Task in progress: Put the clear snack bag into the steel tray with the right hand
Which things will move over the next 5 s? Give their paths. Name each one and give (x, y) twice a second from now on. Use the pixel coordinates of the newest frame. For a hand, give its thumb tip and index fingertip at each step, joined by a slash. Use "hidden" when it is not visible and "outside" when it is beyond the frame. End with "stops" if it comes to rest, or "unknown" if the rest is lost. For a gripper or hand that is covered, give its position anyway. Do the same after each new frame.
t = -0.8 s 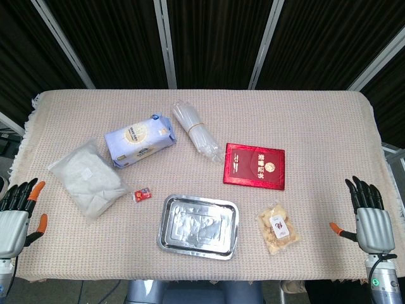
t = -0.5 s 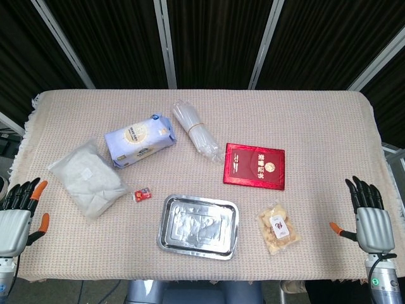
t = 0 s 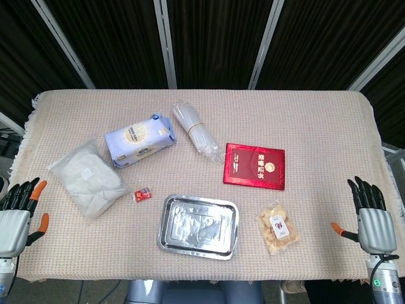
clear snack bag: (278, 229) (278, 229) (278, 229) (278, 229) (278, 229) (277, 229) (260, 220) (229, 222) (208, 223) stops
right robot hand: (332, 224)/(348, 180) (327, 224)/(342, 180) (297, 232)/(294, 187) (284, 244)/(270, 203) (283, 251)/(263, 211) (280, 247)/(261, 215) (266, 237)/(247, 210) (238, 237)/(218, 214) (220, 238)/(195, 208) (247, 228)/(227, 189) (277, 219)/(263, 177)

